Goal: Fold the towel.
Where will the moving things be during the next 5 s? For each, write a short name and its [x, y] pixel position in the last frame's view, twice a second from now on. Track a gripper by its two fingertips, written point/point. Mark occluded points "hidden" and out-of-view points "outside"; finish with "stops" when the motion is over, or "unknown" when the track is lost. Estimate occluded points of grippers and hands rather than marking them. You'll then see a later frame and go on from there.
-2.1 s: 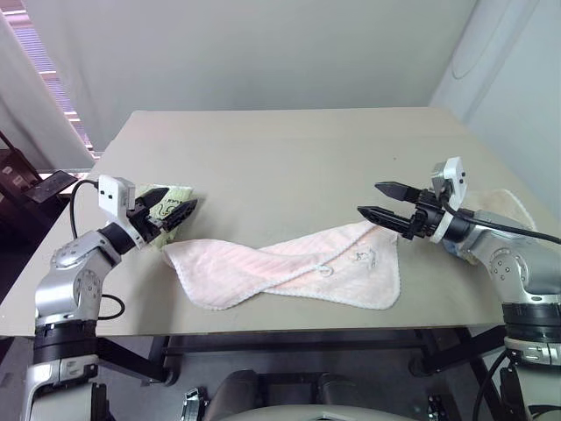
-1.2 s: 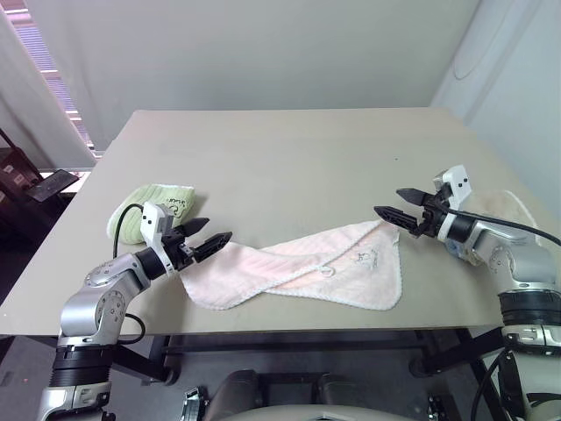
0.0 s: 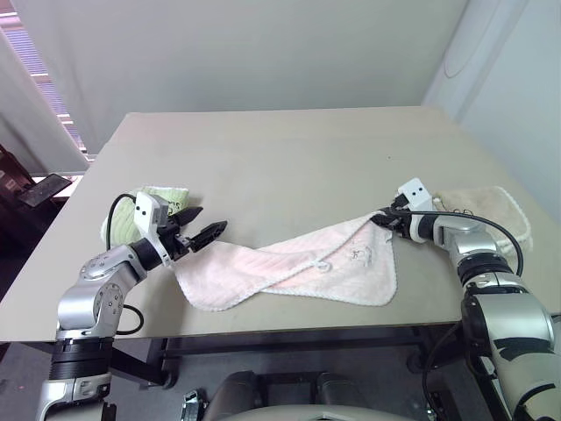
pink towel: [287, 266] [297, 248] [303, 222] [304, 220] [305, 214] [307, 196] [309, 187] [311, 188] [312, 188] [313, 176] [307, 142]
left gripper: [203, 208]/[228, 222] [203, 223]/[224, 246] [234, 251]/[249, 284] [258, 269]/[269, 305] [267, 268]/[275, 305] [271, 261]/[277, 301] [281, 259]/[285, 293] [289, 266]/[292, 287] [279, 261]/[280, 266] [236, 185]/[236, 189] [202, 103]/[203, 107]
right gripper: [379, 210]/[370, 218] [380, 160]/[376, 164] [382, 127]/[379, 131] [381, 128]/[378, 132] [381, 118]/[378, 121] [380, 86]/[376, 89] [378, 72]/[374, 76] [379, 77]/[375, 80] [386, 78]/[383, 83] [403, 82]/[400, 85] [426, 90]/[422, 94]

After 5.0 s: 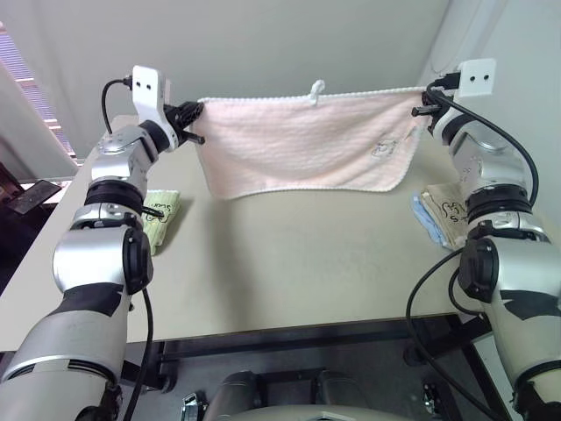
pink towel: [307, 142] [303, 156] [300, 187] [298, 234] [296, 253] [292, 249] [289, 246] [288, 246] [287, 245] [283, 245] [279, 245]
left gripper: [202, 103]/[203, 107] [191, 126]/[192, 129] [180, 173]/[182, 177] [174, 234]/[177, 237] [173, 248]/[175, 251] [183, 225]/[184, 228] [194, 219]/[198, 223] [191, 207]/[205, 219] [200, 194]/[219, 216] [219, 206]/[238, 230] [239, 219]/[256, 245]
right gripper: [426, 90]/[422, 94] [422, 117]/[418, 121] [420, 162]/[415, 166] [429, 236]/[424, 239] [421, 255]/[416, 257] [398, 229]/[394, 232] [388, 219]/[382, 223] [399, 202]/[390, 205] [414, 191]/[406, 195] [398, 209]/[397, 225] [382, 228]/[387, 255]

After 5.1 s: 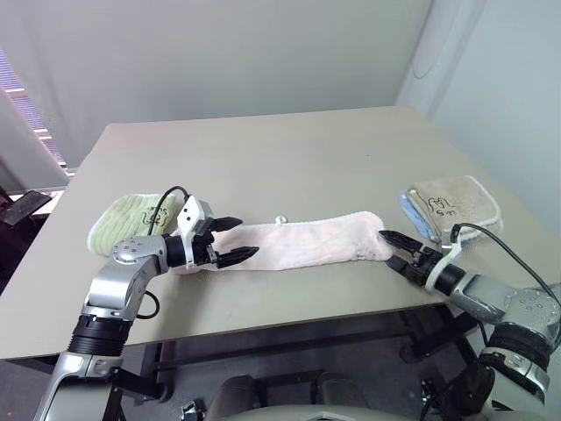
pink towel: [278, 245] [283, 244] [315, 246] [338, 249] [320, 249] [315, 250] stops
left gripper: [243, 221]/[259, 248] [241, 220]/[258, 247] [238, 221]/[255, 247] [236, 221]/[253, 247] [236, 221]/[253, 247] [235, 221]/[252, 246] [235, 220]/[252, 246] [235, 220]/[252, 245] [236, 219]/[254, 244] [239, 217]/[257, 243] [262, 212]/[278, 239]
right gripper: [379, 232]/[385, 261] [380, 239]/[387, 253] [416, 240]/[419, 245] [422, 243]/[425, 247] [364, 253]/[367, 256] [341, 261]/[345, 264] [336, 248]/[345, 243] [331, 236]/[344, 222] [331, 225]/[347, 211] [336, 222]/[353, 212] [334, 231]/[347, 220]

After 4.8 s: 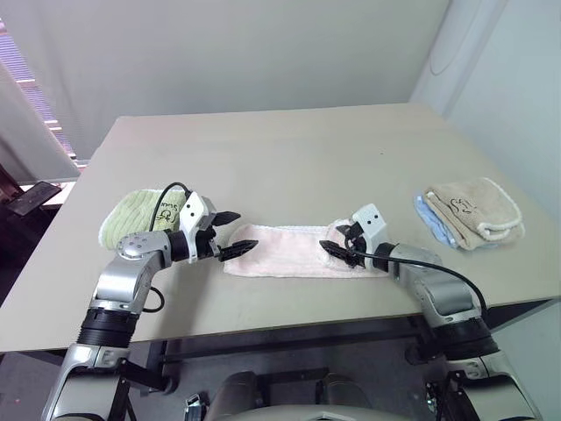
left gripper: [241, 215]/[259, 241] [292, 207]/[307, 236] [345, 211]/[359, 241] [351, 224]/[356, 232] [349, 246]/[352, 249] [333, 238]/[338, 245] [293, 222]/[297, 233] [241, 247]/[234, 253] [240, 260]/[224, 277] [247, 252]/[234, 272] [247, 261]/[242, 269]
right gripper: [319, 241]/[336, 227] [355, 216]/[363, 210] [371, 212]/[374, 210] [376, 218]/[380, 217] [366, 233]/[371, 232] [359, 230]/[364, 228] [349, 214]/[353, 211] [335, 210]/[338, 209] [334, 214]/[338, 212] [344, 211]/[349, 210] [351, 211]/[355, 209]

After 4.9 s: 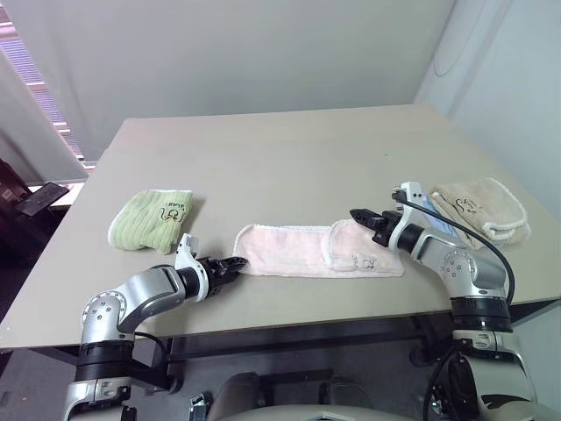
pink towel: [318, 250] [315, 250] [335, 243] [353, 240] [354, 249] [358, 249] [363, 249] [363, 248] [357, 246] [357, 247] [362, 249]
left gripper: [248, 261]/[242, 270] [243, 262]/[240, 267] [272, 206]/[270, 210] [367, 242]/[365, 245] [382, 264]/[380, 267] [370, 243]/[368, 245] [357, 222]/[356, 224] [352, 228]/[353, 233] [337, 227]/[343, 239] [309, 225]/[303, 225] [310, 238]/[295, 240]
right gripper: [350, 211]/[354, 210] [354, 210]/[359, 209] [374, 218]/[379, 216] [417, 241]/[422, 239] [431, 248]/[436, 246] [403, 231]/[408, 229] [375, 214]/[379, 212] [360, 222]/[366, 220] [357, 228]/[366, 223] [375, 219]/[392, 210] [387, 223]/[410, 215]

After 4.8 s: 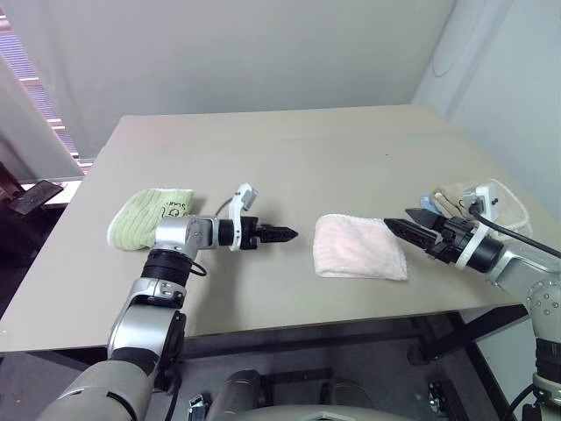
pink towel: [359, 248] [366, 250] [376, 253] [384, 254] [383, 251] [387, 246] [353, 198] [240, 137] [153, 169] [149, 189] [147, 201]
left gripper: [298, 233]/[286, 232] [327, 244]/[310, 251] [356, 250]/[337, 262] [373, 249]/[355, 261] [369, 246]/[356, 258] [368, 242]/[364, 246] [340, 188]/[336, 192] [235, 130]/[234, 136] [151, 159]/[155, 168] [150, 189]/[152, 198] [152, 206]/[152, 219]
right gripper: [383, 219]/[405, 210] [394, 229]/[416, 223] [405, 235]/[429, 232] [416, 234]/[441, 233] [424, 230]/[451, 232] [426, 225]/[452, 227] [413, 213]/[438, 217] [382, 207]/[404, 208] [361, 204]/[381, 201] [354, 205]/[375, 200] [349, 205]/[369, 197]

